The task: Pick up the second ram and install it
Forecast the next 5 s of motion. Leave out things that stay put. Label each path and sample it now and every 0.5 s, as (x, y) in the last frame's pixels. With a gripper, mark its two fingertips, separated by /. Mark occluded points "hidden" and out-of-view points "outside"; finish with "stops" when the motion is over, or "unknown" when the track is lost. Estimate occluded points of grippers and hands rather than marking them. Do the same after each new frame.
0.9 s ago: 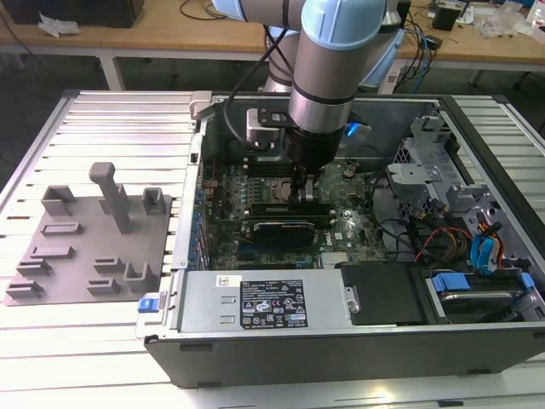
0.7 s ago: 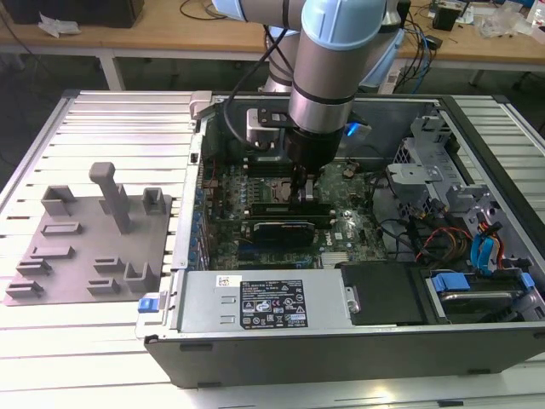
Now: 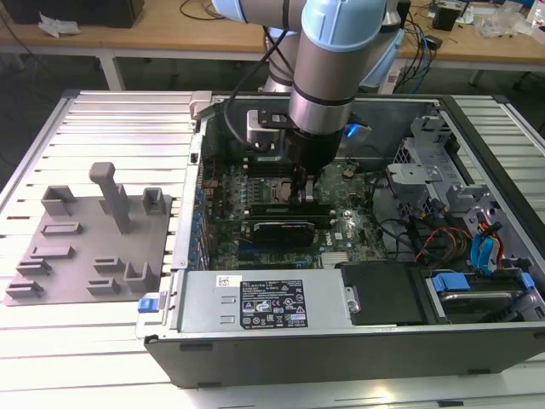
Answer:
black robot gripper: (295, 206)/(295, 202) (295, 207)/(295, 203) (295, 205)/(295, 200) (296, 199)/(296, 191) (297, 194)/(297, 187) (301, 194)/(301, 188) (307, 197)/(307, 191) (313, 200)/(313, 195) (319, 204)/(319, 198) (321, 205)/(321, 200) (315, 203)/(315, 198)

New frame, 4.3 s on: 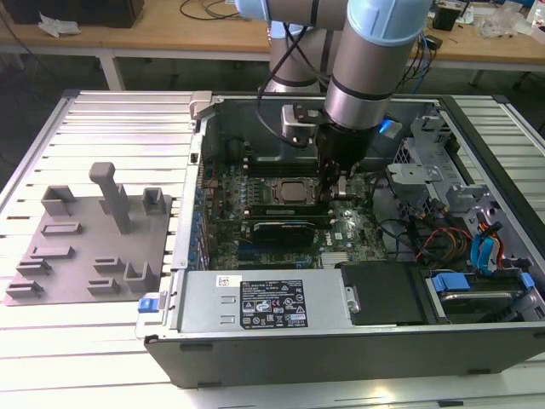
black robot gripper: (323, 205)/(323, 200) (317, 204)/(317, 199) (312, 203)/(312, 197) (306, 201)/(306, 196) (301, 200)/(301, 194) (293, 201)/(293, 195) (282, 203)/(283, 197) (272, 205)/(273, 199) (262, 207)/(263, 202) (266, 206)/(267, 201) (273, 205)/(274, 200)

